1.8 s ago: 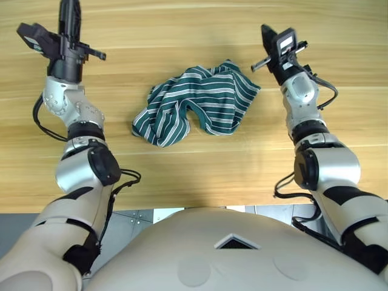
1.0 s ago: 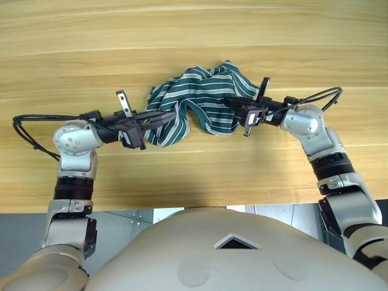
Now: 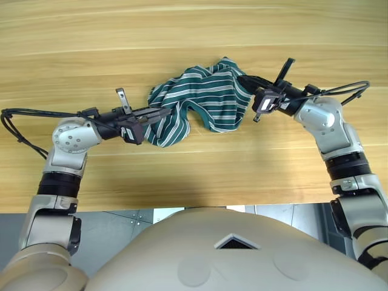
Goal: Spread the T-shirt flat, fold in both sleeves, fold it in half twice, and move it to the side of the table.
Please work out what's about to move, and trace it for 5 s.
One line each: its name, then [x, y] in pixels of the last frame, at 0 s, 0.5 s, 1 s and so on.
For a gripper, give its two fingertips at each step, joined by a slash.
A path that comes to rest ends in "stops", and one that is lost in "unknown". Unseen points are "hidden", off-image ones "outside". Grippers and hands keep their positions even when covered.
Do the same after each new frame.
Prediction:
green striped T-shirt: [197, 101] [197, 101] [197, 101] [197, 101] [197, 101] [197, 101] [197, 101] [196, 101] [201, 103] [207, 106] [209, 109]
left gripper: [172, 110]/[172, 112] [172, 111]/[172, 114] [172, 112]/[172, 114] [172, 112]/[172, 115] [172, 113]/[172, 115] [170, 113]/[170, 116] [167, 115]/[166, 117] [163, 116]/[162, 119] [157, 130]/[155, 133] [151, 128]/[150, 131] [146, 121]/[145, 124]
right gripper: [238, 76]/[237, 79] [235, 81]/[235, 84] [233, 85]/[233, 88] [233, 87]/[232, 90] [234, 89]/[233, 92] [234, 92]/[233, 95] [234, 93]/[233, 97] [234, 95]/[233, 98] [242, 100]/[242, 103] [259, 96]/[259, 100] [268, 100]/[268, 104]

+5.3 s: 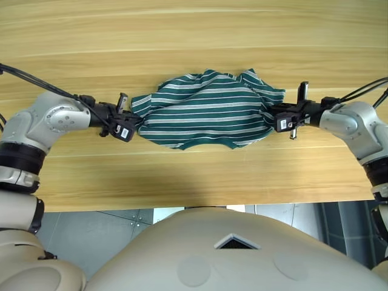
green striped T-shirt: [208, 110] [205, 111] [202, 113] [202, 113] [202, 113] [201, 114] [199, 114] [174, 71] [163, 36] [204, 84] [206, 90]
left gripper: [143, 118]/[142, 121] [147, 128]/[145, 137] [151, 138]/[149, 153] [151, 137]/[149, 147] [151, 136]/[150, 141] [147, 119]/[145, 123] [141, 98]/[140, 102] [117, 51]/[117, 55] [110, 48]/[111, 51] [145, 118]/[144, 123] [141, 115]/[142, 122]
right gripper: [268, 107]/[268, 111] [265, 116]/[266, 127] [263, 126]/[263, 142] [260, 129]/[261, 139] [258, 132]/[258, 136] [266, 115]/[266, 118] [276, 93]/[276, 96] [282, 79]/[282, 83] outside [271, 132]/[271, 136] [276, 131]/[275, 136]

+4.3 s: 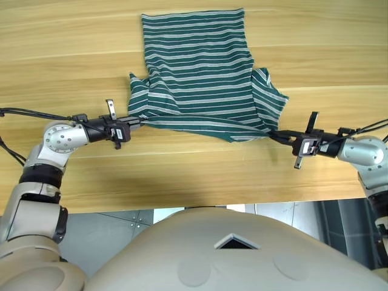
green striped T-shirt: [203, 82] [205, 88] [208, 94] [210, 98] [210, 89] [212, 78] [213, 77] [213, 78] [215, 78] [216, 78] [215, 84]
left gripper: [147, 119]/[145, 124] [143, 116]/[143, 123] [138, 113]/[141, 122] [136, 114]/[139, 121] [143, 105]/[142, 108] [149, 80]/[149, 83] [155, 85]/[155, 88] [160, 103]/[159, 107] [166, 101]/[164, 104] [170, 100]/[169, 104] [167, 100]/[165, 103]
right gripper: [269, 132]/[269, 136] [274, 131]/[273, 136] [279, 130]/[278, 136] [281, 128]/[280, 133] [280, 106]/[280, 109] [280, 86]/[279, 89] [250, 86]/[249, 89] [203, 102]/[203, 105] [182, 127]/[182, 130] [179, 113]/[179, 116] [192, 104]/[192, 107]

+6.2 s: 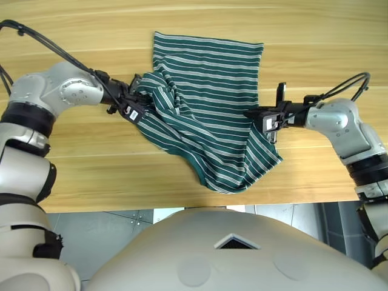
green striped T-shirt: [210, 107] [221, 96] [229, 90] [226, 89] [221, 91] stops
left gripper: [152, 99]/[150, 102] [154, 90]/[153, 93] [164, 105]/[162, 108] [159, 115]/[158, 118] [149, 115]/[148, 118] [141, 115]/[140, 119] [127, 99]/[128, 110] [133, 89]/[134, 110] [137, 91]/[137, 107] [143, 97]/[141, 104] [149, 93]/[148, 97]
right gripper: [244, 112]/[244, 115] [264, 86]/[264, 89] [298, 36]/[296, 39] [311, 65]/[309, 67] [304, 103]/[303, 106] [301, 106]/[300, 109] stops

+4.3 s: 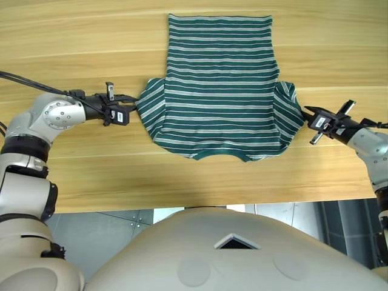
left gripper: [140, 99]/[138, 107] [146, 95]/[145, 100] [153, 90]/[152, 93] [169, 92]/[168, 96] [186, 94]/[184, 99] [199, 95]/[197, 102] [202, 89]/[198, 109] [202, 82]/[199, 108] [203, 74]/[200, 107] stops
right gripper: [304, 106]/[301, 111] [303, 106]/[301, 111] [303, 106]/[301, 111] [300, 106]/[297, 111] [296, 105]/[294, 111] [299, 105]/[296, 112] [320, 103]/[310, 116] [309, 101]/[304, 111] [298, 100]/[297, 105] [278, 98]/[279, 101] [252, 99]/[253, 103]

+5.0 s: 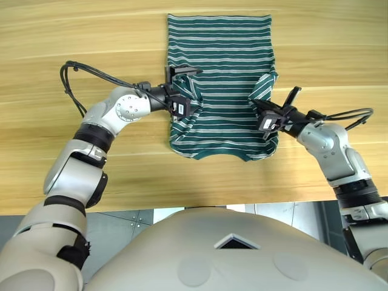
green striped T-shirt: [221, 88] [220, 88] [220, 89] [220, 91] [220, 92] [219, 92] [219, 93] [219, 93] [219, 93] [218, 103] [218, 115]
left gripper: [203, 71]/[201, 107] [202, 71]/[201, 107] [186, 79]/[186, 116] [170, 88]/[171, 124] [158, 98]/[161, 133] [169, 112]/[168, 142] [179, 127]/[175, 151] [180, 136]/[176, 154] [180, 144]/[176, 155] [175, 156]/[172, 164] [168, 169]/[166, 175]
right gripper: [252, 99]/[253, 103] [249, 103]/[250, 107] [271, 102]/[263, 116] [293, 100]/[275, 126] [308, 103]/[284, 136] [291, 118]/[275, 146] [274, 133]/[267, 157] [266, 147]/[264, 158] [264, 151]/[264, 157] [265, 159]/[266, 164] [266, 169]/[268, 174]

